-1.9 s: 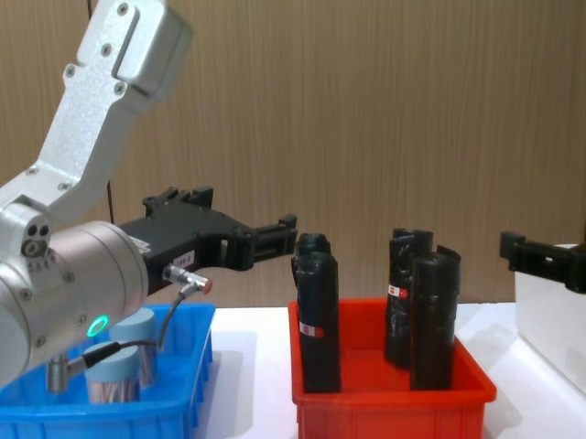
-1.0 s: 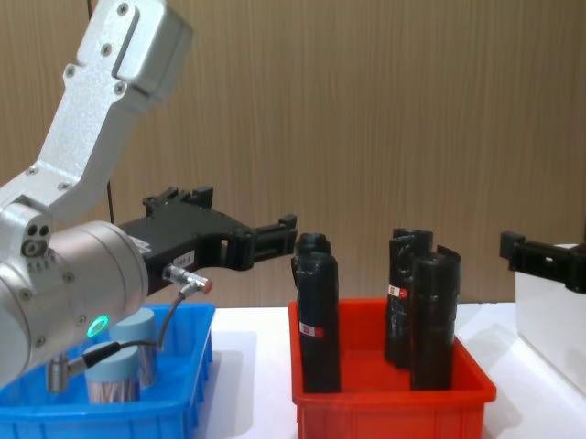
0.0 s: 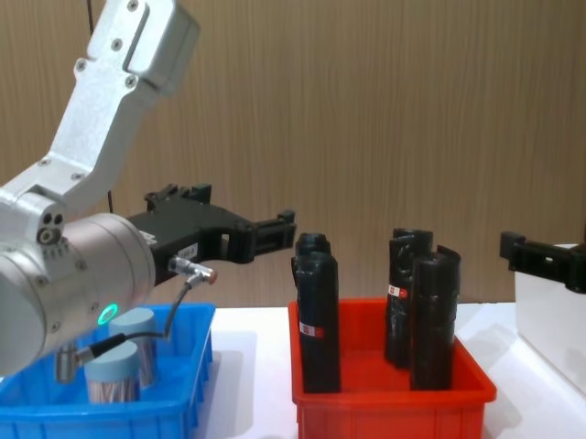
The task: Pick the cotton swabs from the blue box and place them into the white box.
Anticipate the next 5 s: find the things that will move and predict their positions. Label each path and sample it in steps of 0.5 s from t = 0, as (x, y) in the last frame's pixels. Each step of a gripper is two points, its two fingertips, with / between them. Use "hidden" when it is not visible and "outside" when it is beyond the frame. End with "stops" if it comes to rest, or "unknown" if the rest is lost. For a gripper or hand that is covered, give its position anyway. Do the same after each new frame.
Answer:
clear cotton swab jar with blue lid: (114, 380) (114, 380) (114, 380) (114, 380) (114, 380) (114, 380) (114, 380) (114, 380) (114, 380) (127, 359) (179, 305)
left gripper: (288, 227)/(204, 196) (248, 235)/(165, 210) (210, 256)/(131, 242) (188, 282)/(114, 280) (171, 308)/(98, 310) (151, 330)/(78, 333) (141, 347)/(69, 350) (138, 359)/(71, 361) (141, 359)/(98, 357) (152, 333)/(109, 331) (203, 275)/(162, 273)

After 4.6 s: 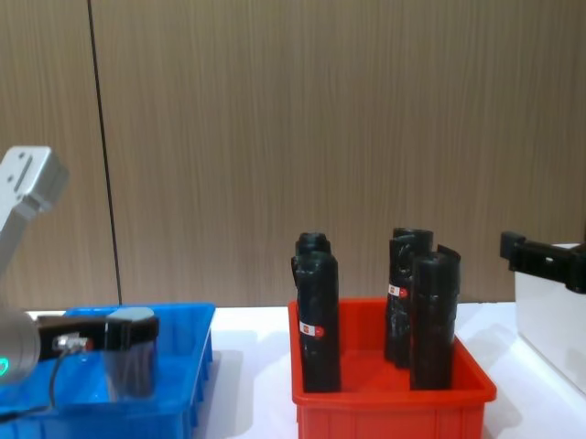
clear cotton swab jar with blue lid: (130, 355) (191, 293) (253, 230) (310, 190) (362, 181) (374, 178) (379, 176) stops
left gripper: (155, 327)/(112, 326) (215, 262)/(174, 259) (275, 197)/(236, 193) (333, 152)/(296, 149) (386, 140)/(353, 138) (399, 136)/(368, 135) (405, 134)/(374, 133) stops
right gripper: (505, 245)/(584, 229) (505, 245)/(584, 229) (505, 245)/(584, 229) (505, 245)/(584, 229) (505, 245)/(584, 229) (490, 244)/(572, 226) (454, 236)/(529, 217) (415, 219)/(482, 204) (384, 208)/(447, 195) (367, 205)/(428, 192) (354, 200)/(412, 189)

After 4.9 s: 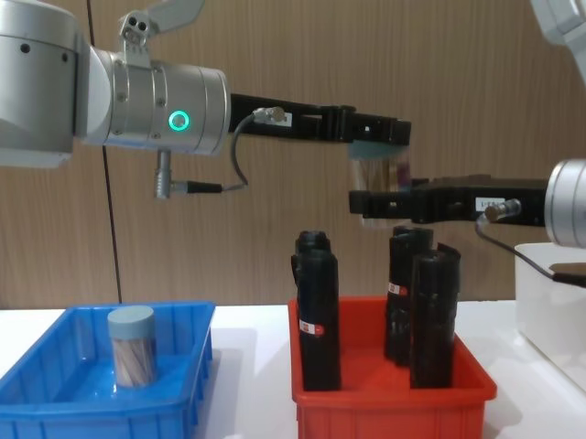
clear cotton swab jar with blue lid: (381, 176) (384, 181) (387, 186) (395, 189) (428, 192) (513, 195) (584, 206) hidden hidden hidden hidden
left gripper: (407, 134)/(377, 133) (410, 133)/(369, 132) (414, 133)/(360, 131) stops
right gripper: (353, 202)/(413, 190) (357, 193)/(406, 183) (360, 183)/(399, 176) (368, 179)/(403, 172) (401, 184)/(438, 177) (485, 187)/(525, 182) (571, 198)/(584, 194) outside outside outside outside

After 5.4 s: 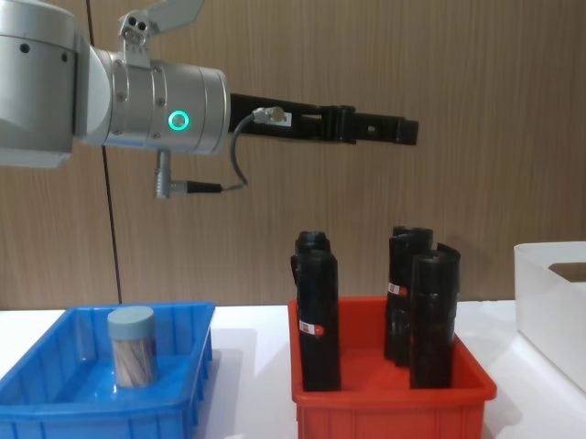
left gripper: (415, 133)/(357, 131) (408, 141)/(349, 136) (375, 182)/(309, 169) (343, 211)/(272, 187) (316, 222)/(238, 194) (293, 231)/(209, 199) stops
right gripper: outside outside outside (566, 269)/(584, 254) (534, 258)/(584, 242) (507, 247)/(584, 231) (505, 245)/(584, 229) (505, 248)/(584, 232) (497, 260)/(574, 243) (471, 269)/(541, 253) (448, 271)/(511, 256)

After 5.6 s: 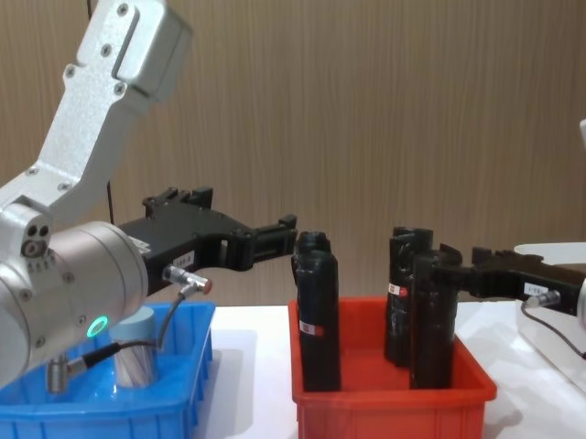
black garbage bag roll: (434, 320) (434, 318) (433, 318) (429, 308) (446, 264) (477, 198) (560, 177) hidden hidden hidden hidden
right gripper: (421, 272)/(479, 258) (418, 275)/(474, 262) (405, 278)/(450, 268) (402, 265)/(440, 256) (419, 219)/(457, 211) (450, 151)/(491, 144) (532, 127)/(575, 122) outside outside outside outside

